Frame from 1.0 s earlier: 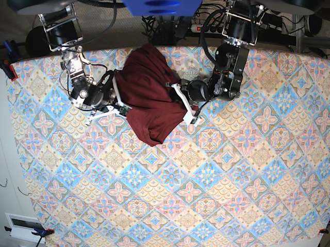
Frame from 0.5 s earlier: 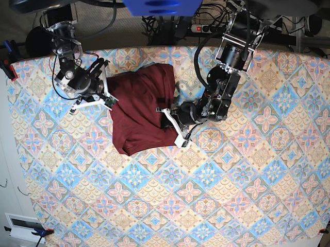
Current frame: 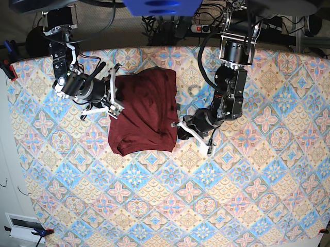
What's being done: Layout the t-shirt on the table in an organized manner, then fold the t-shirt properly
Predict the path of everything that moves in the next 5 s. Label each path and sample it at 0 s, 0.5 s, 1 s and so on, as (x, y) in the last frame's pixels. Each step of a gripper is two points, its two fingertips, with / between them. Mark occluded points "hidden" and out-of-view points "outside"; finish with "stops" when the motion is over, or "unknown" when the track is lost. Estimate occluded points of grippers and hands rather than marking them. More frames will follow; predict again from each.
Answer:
maroon t-shirt: (144, 112) (144, 112) (144, 113) (145, 113) (145, 113) (145, 113) (144, 113) (137, 116) (110, 128) (100, 130) (99, 130)
robot's left gripper: (173, 131)/(173, 131) (156, 96)/(156, 96) (156, 81)/(156, 81) (169, 83)/(169, 83) (190, 117)/(190, 117) (210, 115)/(210, 115) (211, 116)/(211, 116) (210, 116)/(210, 116) (209, 117)/(209, 117) (210, 117)/(209, 117) (199, 113)/(199, 113)
robot's right gripper: (116, 96)/(116, 96) (122, 98)/(122, 98) (115, 93)/(115, 93) (110, 99)/(110, 99) (131, 92)/(131, 92) (175, 92)/(175, 92) (163, 91)/(163, 91) (155, 96)/(155, 97) (116, 114)/(116, 114) (108, 120)/(108, 120) (107, 122)/(107, 122)

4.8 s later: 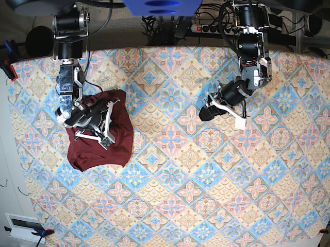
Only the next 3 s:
robot's left gripper: (199, 114)/(199, 114) (199, 105)/(199, 105) (217, 72)/(216, 72) (239, 28)/(239, 28) (227, 15)/(227, 16) (213, 13)/(213, 13) (209, 16)/(208, 15)
robot's right gripper: (108, 121)/(107, 121) (76, 93)/(76, 93) (42, 64)/(42, 64) (40, 18)/(40, 18) (73, 1)/(73, 1) (100, 9)/(100, 9) (107, 8)/(107, 8)

